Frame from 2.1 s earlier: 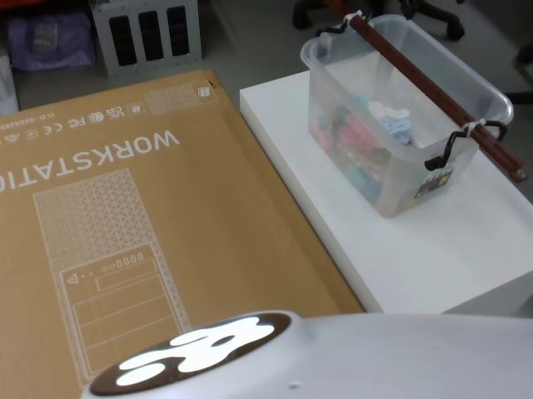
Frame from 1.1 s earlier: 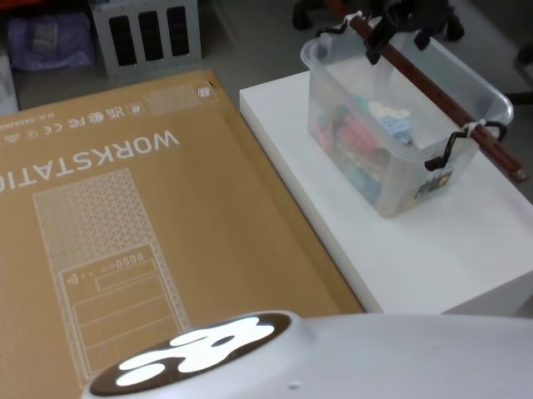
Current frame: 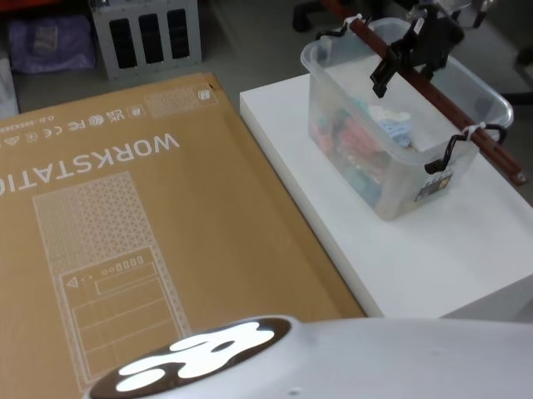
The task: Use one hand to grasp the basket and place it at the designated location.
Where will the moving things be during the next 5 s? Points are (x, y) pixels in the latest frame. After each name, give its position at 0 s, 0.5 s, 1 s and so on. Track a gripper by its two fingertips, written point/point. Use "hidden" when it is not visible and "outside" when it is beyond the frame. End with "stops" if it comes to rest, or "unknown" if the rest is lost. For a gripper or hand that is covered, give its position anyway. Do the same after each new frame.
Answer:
clear plastic basket with wooden handle: (401, 116) (401, 116) (401, 116) (401, 116) (401, 116) (404, 104) (407, 91) (407, 74) (404, 51) (378, 46) (321, 51)
black two-finger gripper: (379, 94)/(425, 78) (376, 107)/(421, 91) (381, 111)/(418, 98) (391, 107)/(410, 102) (397, 104)/(405, 101) (400, 86)/(408, 83) (403, 68)/(411, 65) (403, 46)/(411, 42) (399, 17)/(406, 13) (375, 7)/(382, 3) (321, 5)/(326, 0)

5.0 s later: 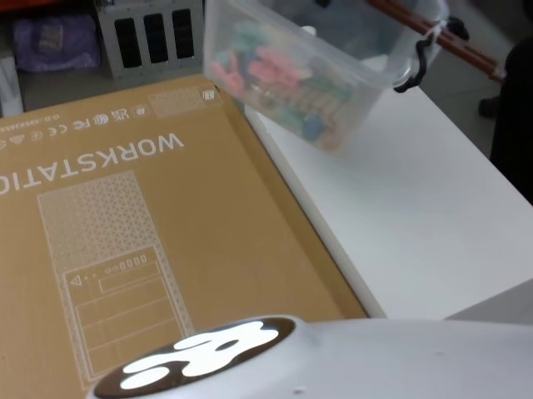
clear plastic basket with wooden handle: (321, 51) (267, 67) (234, 101) (205, 137) (186, 169) (183, 198) (184, 216) (187, 223) (189, 228) (190, 230) (191, 232)
black two-finger gripper: (321, 5)/(326, 0) (268, 28)/(272, 22) (232, 77)/(232, 70) (205, 115)/(204, 108) (185, 150)/(183, 143) (181, 181)/(180, 174) (181, 200)/(179, 193) (187, 208)/(185, 200) (191, 214)/(188, 206) (192, 219)/(189, 211) (192, 224)/(190, 215)

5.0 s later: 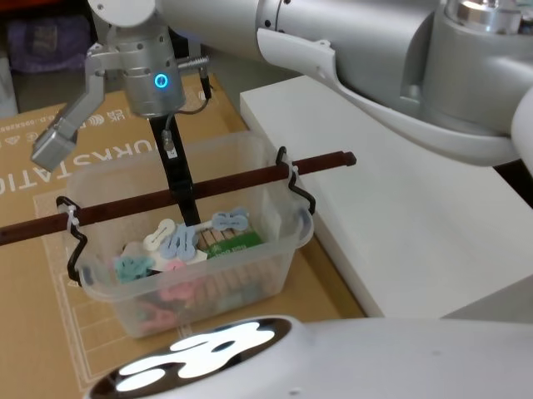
black two-finger gripper: (192, 224)/(190, 215) (195, 228)/(190, 210) (198, 233)/(190, 204) (200, 230)/(191, 193) (198, 196)/(192, 160) (196, 162)/(193, 127) (197, 135)/(196, 101) (200, 130)/(200, 95) (202, 150)/(201, 114) (202, 182)/(199, 145) (209, 210)/(202, 173)

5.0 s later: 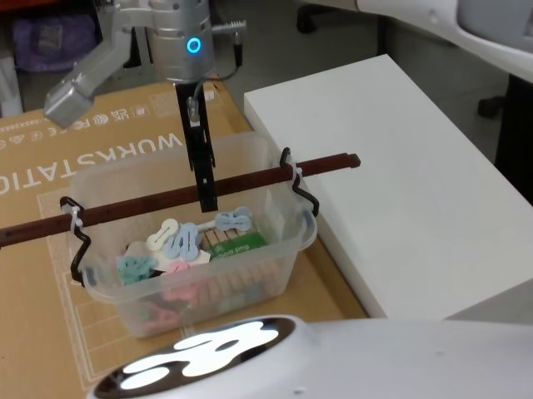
clear plastic basket with wooden handle: (191, 232) (191, 232) (191, 232) (191, 232) (191, 232) (190, 231) (192, 207) (200, 158) (208, 118) (242, 94) (282, 75)
black two-finger gripper: (209, 210)/(202, 173) (210, 220)/(201, 184) (210, 223)/(202, 191) (210, 226)/(202, 197) (209, 225)/(204, 205) (206, 216)/(205, 208) (207, 192)/(206, 184) (213, 143)/(212, 136) (222, 103)/(223, 95) (255, 73)/(257, 66) (293, 46)/(297, 40)

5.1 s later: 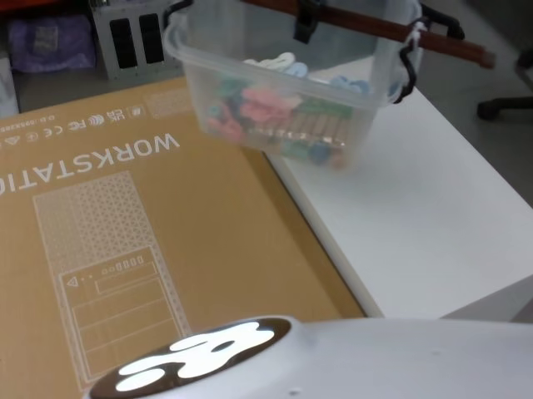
clear plastic basket with wooden handle: (291, 72) (345, 74) (396, 83) (413, 94) (411, 104) (410, 113) stops
black two-finger gripper: (301, 41)/(305, 35) (351, 41)/(357, 35) (399, 50)/(406, 46) (413, 64)/(421, 60) (410, 77)/(420, 74) (406, 91)/(418, 88) (401, 97)/(421, 94) (394, 97)/(428, 92) (388, 96)/(436, 87) (391, 84)/(439, 72) (397, 60)/(449, 46)

